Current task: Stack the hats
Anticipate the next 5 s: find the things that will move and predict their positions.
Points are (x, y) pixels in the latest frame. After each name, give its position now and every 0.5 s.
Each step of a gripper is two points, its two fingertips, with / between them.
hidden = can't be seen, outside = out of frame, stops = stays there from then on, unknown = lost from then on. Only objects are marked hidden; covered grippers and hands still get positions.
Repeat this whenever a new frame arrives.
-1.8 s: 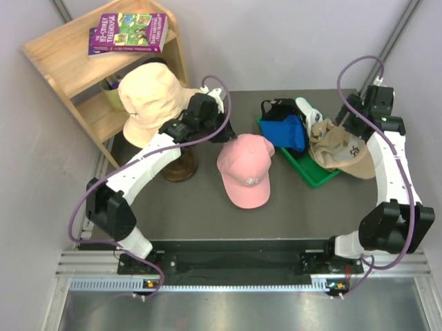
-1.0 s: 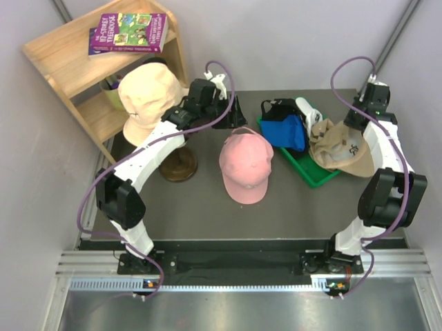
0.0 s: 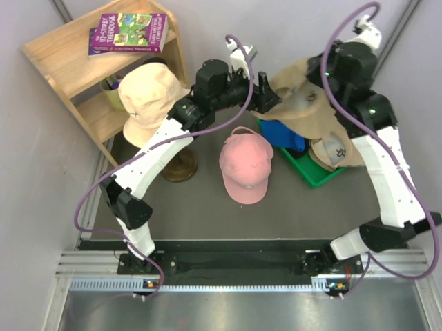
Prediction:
tan cap: (301, 101) (280, 93) (275, 102) (253, 103) (272, 105) (266, 105) (269, 105) (265, 107) (262, 109) (268, 109) (266, 112)
robot's left gripper: (263, 91)/(280, 97) (257, 81)/(277, 90) (265, 83)/(266, 84) (257, 80)/(257, 80) (261, 79)/(262, 79) (269, 79)/(269, 79) (270, 77)/(270, 77) (266, 84)/(266, 84) (266, 94)/(267, 94) (258, 106)/(258, 106) (218, 118)/(238, 136)
robot's right gripper: (310, 60)/(310, 60) (274, 60)/(274, 60) (270, 62)/(270, 62) (287, 80)/(301, 96) (275, 96)/(279, 117) (276, 104)/(274, 125) (282, 107)/(278, 129) (288, 115)/(282, 134) (287, 112)/(281, 126) (282, 114)/(282, 114) (288, 115)/(288, 115)

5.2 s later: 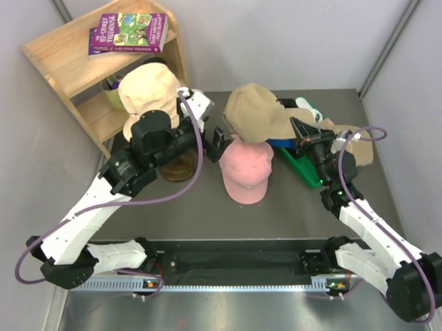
tan cap: (264, 115) (255, 130) (255, 143) (257, 152) (256, 159) stops
robot's left gripper: (210, 118)/(233, 137) (204, 111)/(229, 130) (216, 105)/(241, 121) (222, 105)/(246, 120) (227, 106)/(252, 121) (231, 107)/(255, 120) (230, 103)/(254, 114) (236, 92)/(259, 101) (227, 100)/(250, 102) stops
robot's right gripper: (292, 118)/(292, 118) (280, 127)/(280, 127) (280, 150)/(280, 150) (280, 156)/(280, 156) (281, 158)/(281, 158) (280, 157)/(283, 161) (287, 160)/(298, 171) (338, 125)/(353, 141) (333, 123)/(345, 139) (313, 120)/(324, 133) (319, 129)/(319, 129)

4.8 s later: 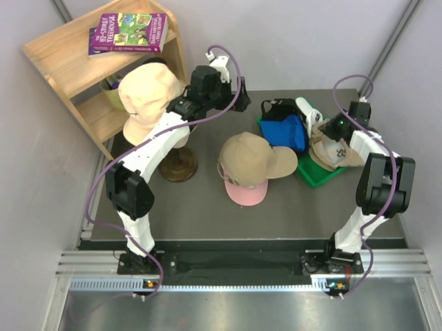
tan cap: (338, 146) (340, 141) (310, 118) (284, 118) (284, 118) (276, 116) (269, 114) (268, 114) (281, 123) (288, 125) (285, 124)
robot's left gripper: (227, 98)/(249, 101) (236, 94)/(256, 100) (260, 95)/(277, 104) (269, 97)/(284, 106) (274, 96)/(291, 104) (285, 102)/(285, 102) (274, 99)/(274, 99) (278, 102)/(278, 102) (279, 105)/(279, 105) (275, 108)/(275, 108) (273, 110)/(273, 110)
robot's right gripper: (319, 128)/(319, 129) (332, 109)/(332, 109) (318, 84)/(318, 84) (290, 82)/(290, 82) (287, 81)/(287, 81) (282, 81)/(282, 81) (289, 95)/(298, 111) (296, 106)/(294, 126) (301, 103)/(293, 122) (311, 110)/(300, 129) (319, 112)/(307, 131)

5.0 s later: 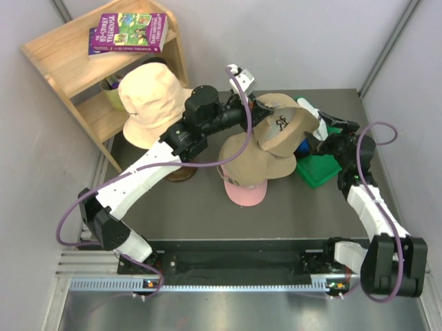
pink cap: (246, 168) (246, 168) (246, 170) (246, 171) (246, 172) (246, 172) (246, 172) (245, 173) (244, 175) stops
tan cap: (285, 124) (281, 123) (281, 118) (281, 114) (276, 122) (269, 116) (253, 131) (245, 148) (251, 150) (259, 154) (260, 158)
robot's left gripper: (273, 110)/(273, 110) (271, 111)/(271, 111) (270, 115)/(270, 115) (252, 109)/(254, 111) (230, 118)/(240, 129) (214, 115)/(236, 136) (212, 84)/(240, 97) (213, 84)/(241, 96) (215, 86)/(243, 98) (229, 108)/(253, 119) (240, 137)/(260, 148)
robot's right gripper: (319, 112)/(306, 131) (311, 108)/(303, 127) (303, 118)/(303, 118) (311, 109)/(311, 109) (308, 113)/(308, 113) (311, 96)/(311, 96) (277, 107)/(277, 107) (272, 134)/(272, 134) (282, 136)/(282, 136) (292, 147)/(292, 147) (291, 152)/(291, 152)

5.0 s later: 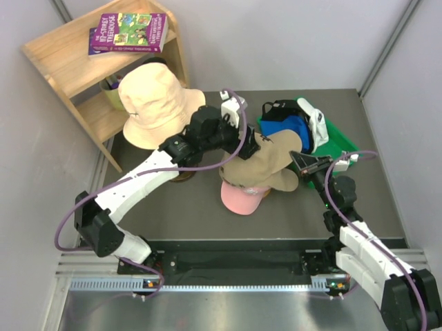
robot's left gripper: (240, 135)/(260, 147) (243, 139)/(261, 152) (243, 139)/(261, 153) (239, 128)/(259, 141) (228, 126)/(250, 136) (211, 134)/(233, 139) (214, 148)/(234, 152) (216, 143)/(238, 148) (229, 118)/(252, 123) (227, 111)/(249, 113) (230, 108)/(252, 111)
robot's right gripper: (291, 152)/(291, 152) (289, 149)/(292, 157) (287, 140)/(288, 142) (289, 139)/(289, 139) (291, 148)/(291, 148) (293, 154)/(293, 154) (295, 157)/(295, 157) (295, 160)/(308, 169) (313, 123)/(331, 131) (306, 118)/(322, 125) (308, 116)/(322, 123)

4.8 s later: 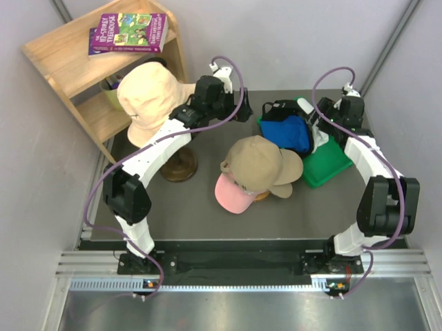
white cap: (314, 125) (313, 125) (319, 123) (336, 117) (353, 111) (307, 112) (292, 116) (290, 120) (274, 147) (257, 159) (251, 159)
blue and black cap: (287, 128) (287, 128) (289, 129) (295, 130) (300, 132) stops
robot's left gripper: (229, 109)/(251, 112) (231, 108)/(253, 111) (238, 110)/(259, 118) (245, 116)/(265, 127) (251, 113)/(273, 123) (265, 111)/(286, 119) (275, 120)/(294, 128) (286, 123)/(286, 123) (281, 140)/(281, 140) (241, 140)/(241, 140) (233, 140)/(233, 140)
robot's right gripper: (307, 117)/(322, 125) (313, 111)/(326, 119) (307, 113)/(312, 117) (316, 115)/(316, 115) (349, 94)/(350, 94) (305, 94)/(305, 94) (289, 97)/(289, 97) (293, 99)/(293, 99) (310, 100)/(323, 113) (283, 129)/(294, 132) (284, 146)/(292, 149)

